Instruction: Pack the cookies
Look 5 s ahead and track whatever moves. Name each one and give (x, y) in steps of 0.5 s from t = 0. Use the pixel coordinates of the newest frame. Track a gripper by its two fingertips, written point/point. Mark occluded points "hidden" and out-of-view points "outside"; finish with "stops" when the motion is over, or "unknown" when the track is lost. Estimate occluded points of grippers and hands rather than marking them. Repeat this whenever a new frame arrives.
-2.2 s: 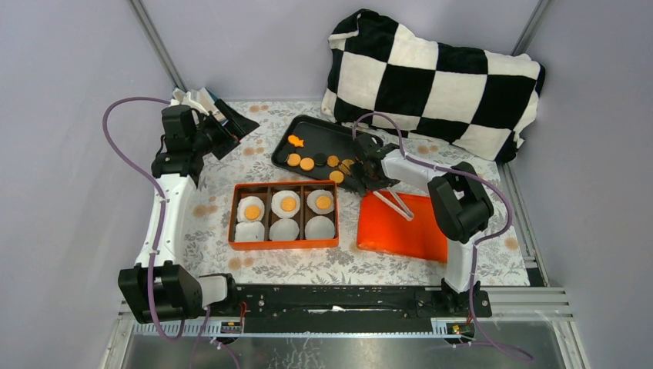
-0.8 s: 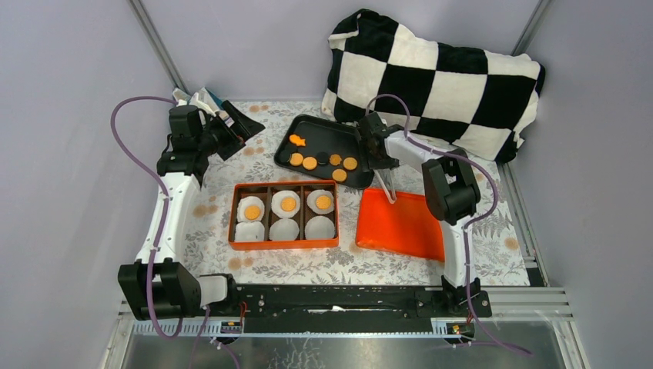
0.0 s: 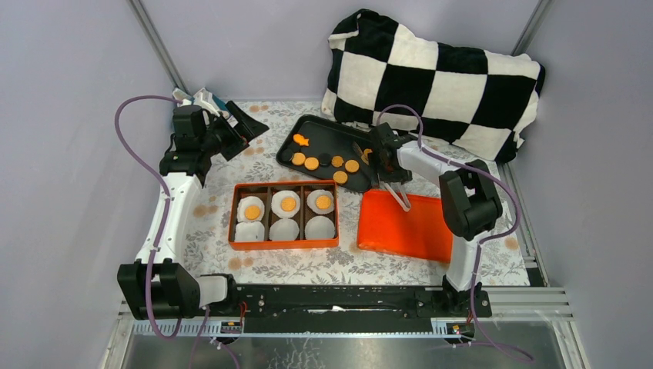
metal tongs with white handle: (385, 176) (385, 174) (386, 166) (379, 159) (369, 161) (363, 169) (361, 173) (361, 175) (364, 169) (361, 177) (351, 195)
round orange cookie: (352, 166) (352, 166) (352, 166) (352, 166) (352, 166) (352, 166) (352, 166) (352, 166) hidden hidden (329, 171)
robot's left gripper: (250, 142)/(267, 127) (252, 143)/(269, 127) (255, 143)/(272, 127) (261, 137)/(278, 122) (263, 139)/(281, 124) (263, 140)/(281, 125) (263, 139)/(281, 125) (264, 140)/(281, 125) (266, 141)/(283, 127) (266, 141)/(283, 126) (260, 140)/(277, 124)
robot's right gripper: (380, 185)/(401, 182) (383, 187)/(392, 186) (384, 175)/(393, 175) (372, 185)/(381, 183) (368, 179)/(378, 175) (368, 193)/(379, 189) (362, 192)/(375, 189) (362, 195)/(375, 192) (369, 190)/(381, 186) (371, 193)/(378, 191) (350, 198)/(359, 194)

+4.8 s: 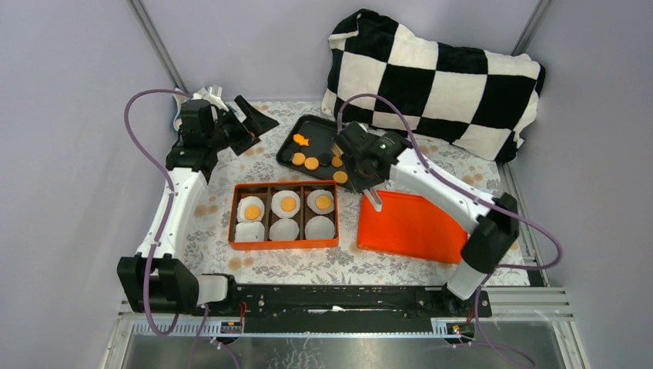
metal tongs with white handle: (357, 177) (340, 230) (341, 244) (337, 233) (323, 199) (320, 168) (339, 163) (343, 171) (346, 169) (344, 182) (336, 171)
round orange cookie: (338, 150) (310, 212) hidden hidden (319, 233) stops
robot's right gripper: (359, 188)/(368, 184) (346, 246)/(354, 239) (347, 262)/(356, 254) (341, 254)/(352, 245) (336, 209)/(349, 202) (324, 188)/(335, 181) (346, 178)/(357, 173) (350, 185)/(360, 180) (350, 185)/(360, 180) (347, 195)/(356, 191) (339, 185)/(349, 180)

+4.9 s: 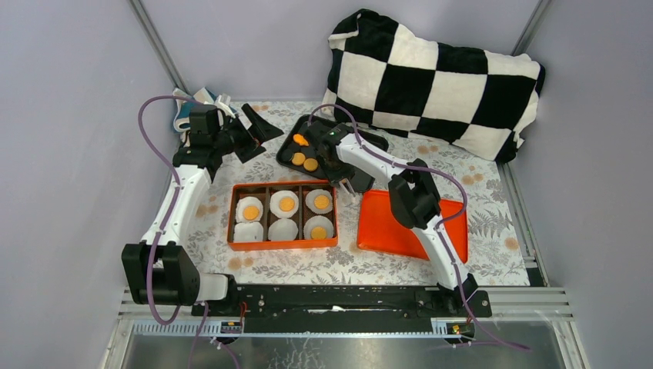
metal tongs with white handle: (336, 171) (336, 166) (339, 168) (341, 168) (343, 161) (346, 154) (311, 216) (310, 233) (307, 233) (307, 219) (324, 171)
round black cookie: hidden hidden hidden hidden hidden (324, 134) (279, 204) (279, 225) (281, 231) stops
robot's right gripper: (339, 185)/(348, 180) (333, 176)/(345, 170) (339, 181)/(354, 172) (351, 180)/(356, 178) (350, 175)/(357, 172) (351, 167)/(359, 163) (321, 228)/(328, 221) (323, 243)/(329, 236) (317, 247)/(325, 238) (314, 233)/(321, 225) (343, 182)/(351, 178)

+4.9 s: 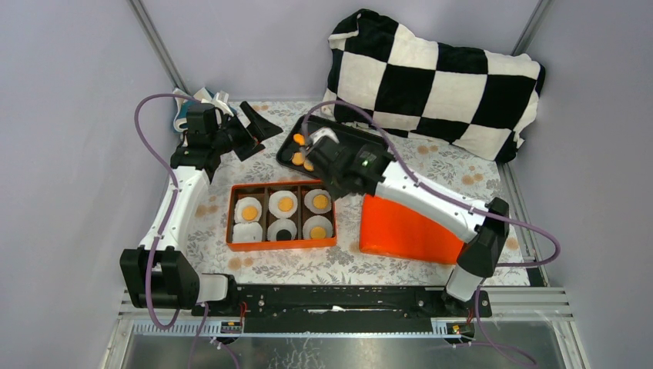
metal tongs with white handle: (319, 171) (353, 169) (352, 182) (353, 187) (348, 174) (315, 172) (274, 226) (268, 234) (273, 247) (282, 280) (282, 280)
round orange cookie: hidden (340, 177) hidden hidden hidden hidden (245, 219) (240, 229) (245, 236) stops
robot's left gripper: (265, 144)/(281, 129) (265, 145)/(281, 129) (265, 145)/(281, 129) (267, 145)/(283, 130) (267, 146)/(283, 130) (232, 129)/(244, 108) (233, 131)/(244, 110) (233, 130)/(245, 110) (234, 130)/(246, 111) (236, 134)/(247, 114) (236, 139)/(249, 120)
robot's right gripper: (335, 190)/(343, 184) (359, 189)/(368, 185) (355, 202)/(366, 197) (360, 208)/(370, 203) (359, 193)/(368, 188) (324, 188)/(333, 182) (285, 240)/(291, 231) (279, 246)/(285, 237) (279, 238)/(280, 238) (299, 246)/(302, 241) (307, 284)/(314, 272)

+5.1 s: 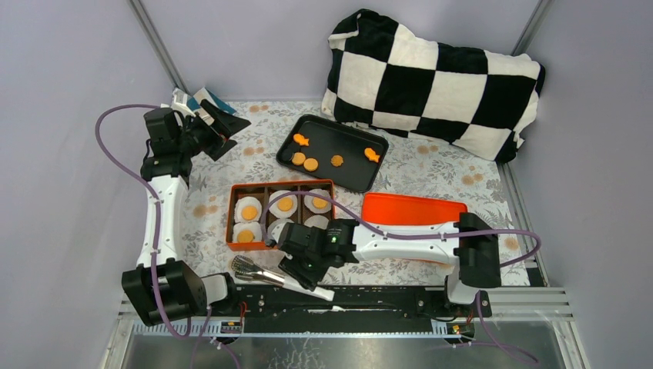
metal tongs with white handle: (282, 279) (283, 280) (286, 269) (322, 213) (380, 152) (398, 156) (404, 165) (402, 167) stops
orange lid: (414, 228) (414, 228) (414, 228) (414, 228) (414, 228) (414, 228) (414, 228) (414, 228) (408, 228) (397, 235) (394, 236)
robot's left gripper: (237, 140)/(249, 121) (238, 144)/(251, 126) (238, 145)/(251, 127) (239, 144)/(253, 126) (252, 146)/(266, 129) (254, 147)/(269, 130) (263, 148)/(279, 133) (270, 150)/(287, 135) (271, 150)/(288, 135) (277, 152)/(294, 138) (290, 157)/(308, 144)
robot's right gripper: (304, 286)/(311, 274) (299, 290)/(307, 277) (302, 276)/(305, 272) (316, 222)/(320, 218) (395, 162)/(400, 160) (408, 154)/(417, 152) (395, 154)/(414, 153) (389, 198)/(405, 194) (389, 190)/(394, 188) (388, 194)/(391, 193) (394, 188)/(394, 188)

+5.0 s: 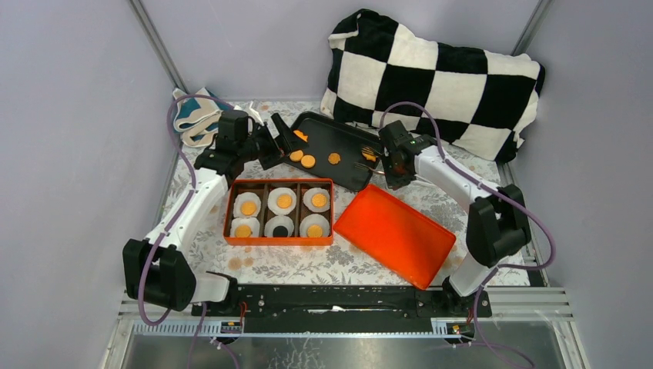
metal tongs with white handle: (398, 170) (398, 170) (398, 170) (398, 170) (398, 169) (389, 165) (387, 164) (382, 160) (382, 160) hidden hidden
black baking tray: (330, 151) (330, 151) (330, 151) (330, 151) (330, 151) (321, 145) (321, 143) (314, 141) stops
orange lid: (394, 236) (394, 236) (404, 224) (405, 223) (405, 223) (374, 226) (371, 223) (368, 204) (374, 200) (371, 185) (368, 170)
robot's left gripper: (290, 157)/(308, 144) (293, 159)/(312, 147) (296, 159)/(315, 147) (298, 162)/(317, 149) (304, 164)/(323, 152) (308, 166)/(328, 155) (316, 167)/(336, 157) (338, 170)/(357, 162) (356, 161)/(357, 161) (352, 161)/(355, 160) (349, 131)/(351, 130)
robot's right gripper: (394, 188)/(394, 188) (389, 202)/(398, 200) (388, 191)/(397, 189) (391, 185)/(401, 183) (392, 186)/(401, 184) (390, 193)/(390, 193) (395, 189)/(395, 189) (396, 173)/(396, 173) (400, 172)/(400, 172) (383, 155)/(398, 151) (366, 208)/(382, 199)

